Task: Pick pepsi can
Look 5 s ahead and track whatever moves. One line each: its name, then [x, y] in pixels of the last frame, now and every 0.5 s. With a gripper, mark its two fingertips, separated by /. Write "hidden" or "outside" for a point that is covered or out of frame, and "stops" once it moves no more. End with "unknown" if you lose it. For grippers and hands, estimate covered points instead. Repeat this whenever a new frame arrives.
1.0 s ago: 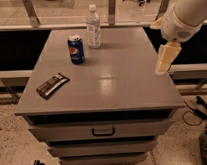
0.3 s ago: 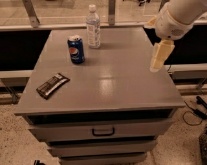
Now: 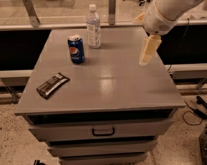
robot gripper: [142, 63]/[134, 20] [134, 60]/[126, 17] [128, 59]/[122, 17] [119, 56]/[118, 21] [112, 53]/[113, 22] [108, 53]/[109, 23] [103, 55]/[103, 27] [99, 56]/[98, 29] [94, 57]/[93, 30] [91, 59]/[88, 31] [87, 61]/[84, 33]

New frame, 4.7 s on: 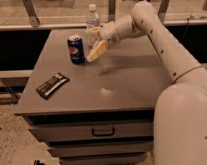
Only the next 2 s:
robot gripper: [89, 59]/[87, 32] [86, 61]/[83, 33] [81, 62]/[79, 36] [77, 60]/[76, 39] [74, 57]/[75, 42]

